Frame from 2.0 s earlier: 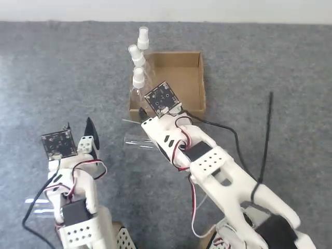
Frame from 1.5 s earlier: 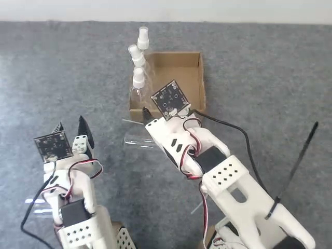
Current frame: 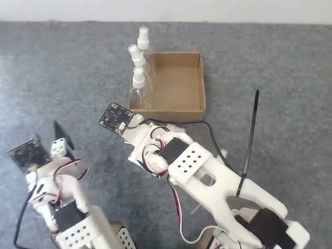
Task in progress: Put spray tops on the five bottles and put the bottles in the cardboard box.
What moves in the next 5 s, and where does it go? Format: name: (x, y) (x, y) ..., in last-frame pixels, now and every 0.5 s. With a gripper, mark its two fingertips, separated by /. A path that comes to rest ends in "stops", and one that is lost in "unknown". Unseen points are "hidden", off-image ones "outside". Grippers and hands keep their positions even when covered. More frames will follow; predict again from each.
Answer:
clear plastic bottle: (56, 207) (56, 207) (56, 207) (56, 207) (56, 207) (56, 207) (63, 194) (83, 173) (103, 163) (123, 156) (139, 165)
left gripper: (36, 134)/(54, 121) (34, 143)/(55, 135) (32, 157)/(54, 158) (36, 173)/(54, 185) (47, 189)/(56, 211) (54, 199)/(59, 216) (56, 188)/(64, 203) (73, 172)/(84, 184) (93, 162)/(107, 172) (114, 155)/(126, 165) (133, 156)/(134, 173)
right gripper: (133, 146)/(145, 134) (132, 145)/(145, 133) (137, 142)/(149, 130) (139, 140)/(152, 128) (139, 140)/(152, 128) (139, 140)/(152, 128) (139, 140)/(152, 128) (139, 140)/(152, 128) (150, 129)/(166, 117) (167, 118)/(185, 107) (211, 113)/(231, 106)

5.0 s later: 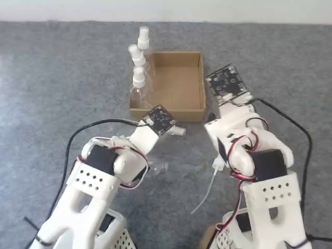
clear plastic bottle: (139, 165) (139, 165) (139, 165) (139, 165) (147, 163) (156, 162) (165, 164) (170, 164) stops
left gripper: (133, 156)/(134, 173) (133, 154)/(142, 172) (117, 144)/(134, 157) (89, 151)/(104, 163) (100, 157)/(112, 169) (122, 163)/(132, 175) (147, 165)/(158, 178) (143, 156)/(156, 168) (122, 140)/(140, 150) (108, 131)/(130, 135) (96, 125)/(119, 123)
right gripper: (211, 113)/(231, 106) (220, 118)/(241, 113) (219, 121)/(240, 117) (216, 125)/(236, 120) (215, 127)/(235, 122) (216, 129)/(237, 124) (227, 129)/(248, 127) (233, 130)/(254, 129) (217, 134)/(238, 134) (197, 140)/(218, 141) (182, 146)/(203, 147)

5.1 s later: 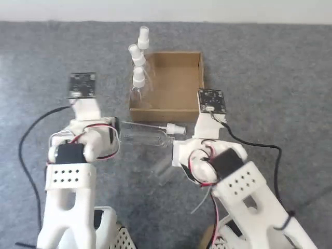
clear plastic bottle: (172, 163) (176, 160) (180, 156) (184, 156) (188, 159) (190, 157) (189, 156) (189, 154) (189, 153) (190, 151) (191, 150)
clear plastic bottle: (147, 138) (147, 138) (147, 138) (147, 138) (147, 138) (146, 137) (144, 138) (142, 139) stops
white spray top with curved tube: (211, 179) (211, 179) (211, 179) (211, 179) (211, 179) (211, 179) (211, 179) (211, 179) (211, 179) (220, 182) (222, 183)
left gripper: (93, 123)/(117, 121) (91, 123)/(113, 121) (88, 123)/(110, 120) (86, 123)/(108, 120) (86, 123)/(108, 120) (86, 123)/(108, 120) (86, 123)/(108, 120) (86, 123)/(108, 120) (86, 123)/(108, 120) (86, 123)/(108, 120) (70, 127)/(91, 122)
right gripper: (179, 147)/(200, 148) (176, 150)/(198, 152) (174, 153)/(196, 155) (173, 156)/(196, 158) (176, 158)/(198, 159) (178, 158)/(200, 155) (179, 158)/(199, 151) (180, 157)/(198, 149) (181, 157)/(197, 147) (182, 156)/(198, 146) (183, 155)/(198, 145)

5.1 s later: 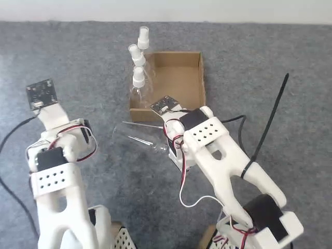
clear plastic bottle: (191, 150) (201, 149) (198, 147) (198, 146) (197, 146) (199, 145) (202, 147) (206, 149) (212, 151) (223, 144) (235, 138)
left gripper: (65, 128)/(87, 122) (65, 128)/(87, 122) (65, 128)/(87, 122) (65, 128)/(87, 122) (65, 128)/(87, 122) (65, 128)/(87, 122) (65, 127)/(86, 121) (64, 126)/(85, 119) (65, 125)/(86, 119) (68, 124)/(89, 119) (71, 123)/(91, 118)
right gripper: (183, 155)/(198, 145) (192, 151)/(208, 142) (189, 150)/(205, 141) (189, 149)/(204, 140) (188, 149)/(204, 139) (190, 148)/(206, 139) (193, 149)/(209, 140) (196, 149)/(212, 141) (201, 150)/(218, 142) (213, 143)/(231, 138) (225, 136)/(244, 133)

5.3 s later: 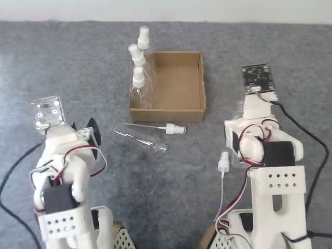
clear plastic bottle: (242, 134) (256, 128) (267, 126) (274, 126) (282, 126) stops
white spray top with curved tube: (222, 183) (222, 183) (222, 183) (222, 183) (222, 183) (222, 183) (222, 183) (219, 182) (217, 182) (212, 181) (204, 179)
left gripper: (73, 122)/(92, 118) (108, 128)/(129, 129) (138, 136)/(159, 142) (165, 146)/(185, 155) (191, 156)/(212, 169) (209, 157)/(227, 168) (214, 160)/(231, 170) (214, 162)/(229, 169) (214, 163)/(227, 167) (213, 162)/(224, 167) (211, 160)/(221, 167)
right gripper: (232, 132)/(252, 131) (244, 120)/(267, 123) (253, 116)/(278, 120) (261, 116)/(286, 122) (269, 116)/(294, 123) stops

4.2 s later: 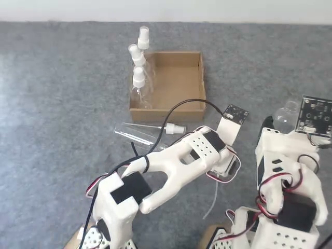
clear plastic bottle: (282, 126) (282, 126) (282, 126) (281, 126) (279, 126) (277, 126) (269, 125) (257, 125) (245, 125) (232, 125) (220, 125)
white spray top with curved tube: (217, 182) (209, 180) (201, 179) (193, 174) (185, 167) (177, 161) (167, 150) (159, 141) (154, 135) (149, 130) (149, 130)
left gripper: (214, 163)/(226, 167) (212, 161)/(223, 167) (210, 160)/(219, 167) (204, 155)/(214, 163) (196, 147)/(206, 155) (188, 139)/(199, 147) (174, 129)/(186, 134) (162, 120)/(176, 125) (154, 115)/(168, 119) (146, 109)/(161, 113) (146, 109)/(161, 113)
right gripper: (269, 116)/(294, 123) (269, 117)/(294, 124) (269, 117)/(294, 124) (268, 117)/(293, 124) (266, 117)/(291, 123) (264, 116)/(289, 123) (256, 117)/(282, 121) (243, 118)/(270, 120) (230, 118)/(257, 119) (218, 119)/(244, 118) (206, 121)/(233, 118)

